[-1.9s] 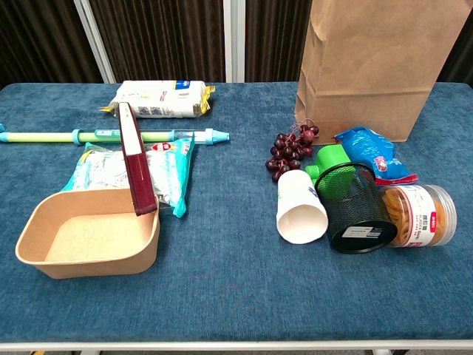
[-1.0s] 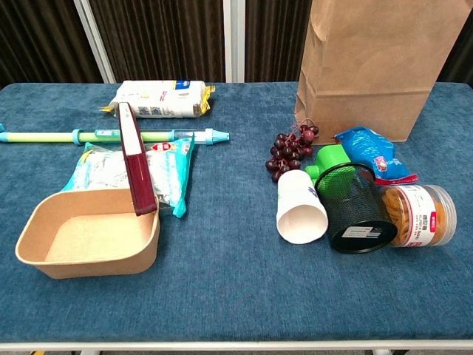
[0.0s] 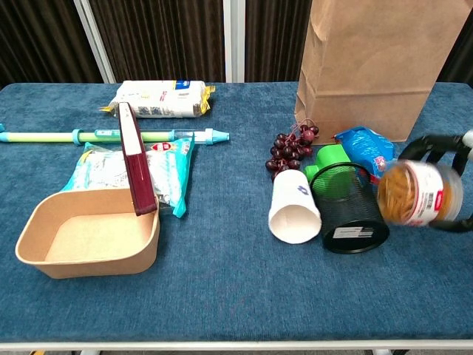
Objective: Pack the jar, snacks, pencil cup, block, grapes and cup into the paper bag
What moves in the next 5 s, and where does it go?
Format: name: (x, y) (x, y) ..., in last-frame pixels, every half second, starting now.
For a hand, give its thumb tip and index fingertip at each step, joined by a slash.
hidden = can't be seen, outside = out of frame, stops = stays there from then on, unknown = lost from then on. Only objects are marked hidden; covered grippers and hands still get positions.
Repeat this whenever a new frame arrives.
blue snack bag: (375, 160) (375, 160) (375, 160) (375, 160) (375, 160) (375, 160) (375, 160) (375, 160) (372, 160) (368, 133) (372, 73)
white paper cup: (294, 208) (281, 208) stops
five-fingered robot hand: (431, 224)/(400, 160) outside outside outside outside outside outside (441, 186)/(397, 123) (403, 183)/(372, 140) (388, 156)/(366, 118) (396, 105)/(375, 53)

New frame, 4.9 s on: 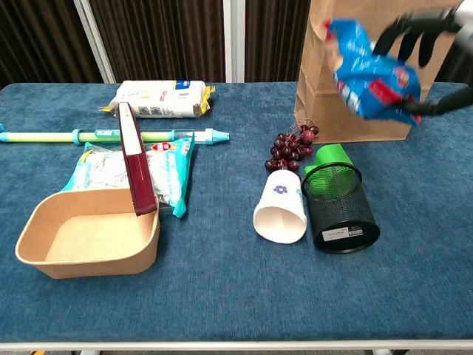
black mesh pencil cup: (340, 209) (340, 209) (340, 209) (340, 209) (340, 209) (340, 209) (340, 209) (340, 209) (328, 211) (315, 212) (306, 213)
white paper cup: (281, 208) (281, 208) (281, 208) (281, 208) (281, 208) (281, 208) (281, 208) (281, 208) (266, 207) (254, 205) (252, 205)
five-fingered robot hand: (396, 105)/(375, 53) outside outside outside outside outside (394, 110)/(347, 60) (373, 163)/(337, 123) (355, 191)/(329, 164) (345, 201)/(323, 177) (325, 203)/(313, 178)

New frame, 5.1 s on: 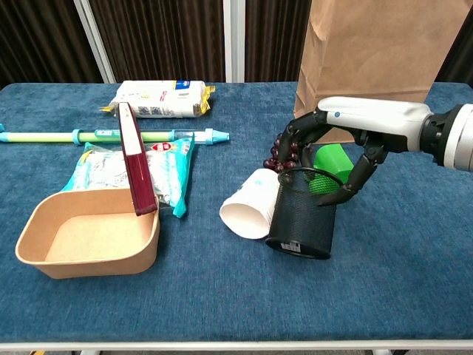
black mesh pencil cup: (304, 214) (294, 221) (302, 197) (312, 137) (319, 69) hidden hidden hidden hidden hidden hidden
five-fingered robot hand: (319, 203)/(310, 178) (301, 231)/(302, 205) (301, 207)/(304, 187) (303, 148)/(309, 132) (306, 81)/(316, 65) outside outside outside outside outside (387, 133)/(353, 88)

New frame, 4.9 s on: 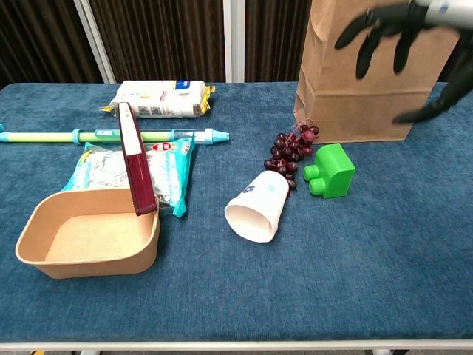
green toy block: (331, 172) (331, 172) (330, 171) (310, 107) hidden hidden hidden hidden hidden hidden hidden
five-fingered robot hand: (395, 121)/(359, 77) (358, 182)/(328, 134) (335, 186)/(317, 150) (326, 128)/(302, 95) outside outside outside outside (324, 55)/(288, 0) (314, 123)/(279, 79) (304, 164)/(274, 135)

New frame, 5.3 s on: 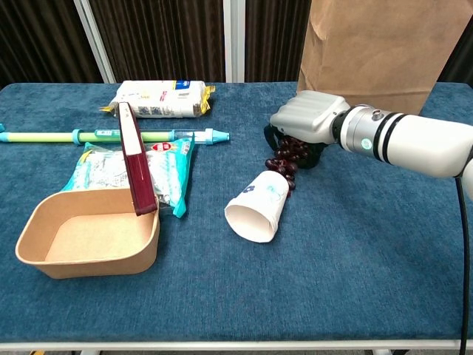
bunch of dark red grapes: (291, 155) (284, 132) (284, 39) hidden hidden hidden hidden hidden hidden hidden hidden
white paper cup: (258, 207) (258, 207) (258, 207) (258, 207) (258, 207) (258, 207) (258, 207) (258, 207) (258, 207) (259, 158) (258, 1)
five-fingered robot hand: (299, 164)/(276, 149) (294, 140)/(275, 123) (292, 50)/(279, 20) outside outside outside (322, 75)/(282, 15) (299, 195)/(248, 141) (293, 223)/(241, 176) (278, 205)/(244, 183) outside

